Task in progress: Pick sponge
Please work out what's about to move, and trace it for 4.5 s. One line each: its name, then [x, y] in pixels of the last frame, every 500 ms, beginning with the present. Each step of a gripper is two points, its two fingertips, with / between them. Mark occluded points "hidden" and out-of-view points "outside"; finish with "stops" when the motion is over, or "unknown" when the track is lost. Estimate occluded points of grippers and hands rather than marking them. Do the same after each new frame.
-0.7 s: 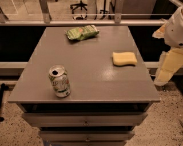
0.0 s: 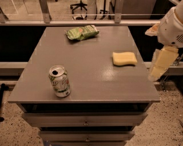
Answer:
yellow sponge: [125, 59] [125, 59] [125, 59] [125, 59] [125, 59] [125, 59] [124, 57] [123, 54] [122, 51] [116, 45]
robot gripper: [152, 79]/[146, 33] [136, 69]/[133, 31] [127, 58]/[126, 28] [126, 57]/[127, 30] [127, 59]/[128, 34] [129, 61]/[130, 38] [129, 61]/[129, 44] [128, 59]/[128, 48] [127, 55]/[126, 44] [123, 49]/[122, 39]

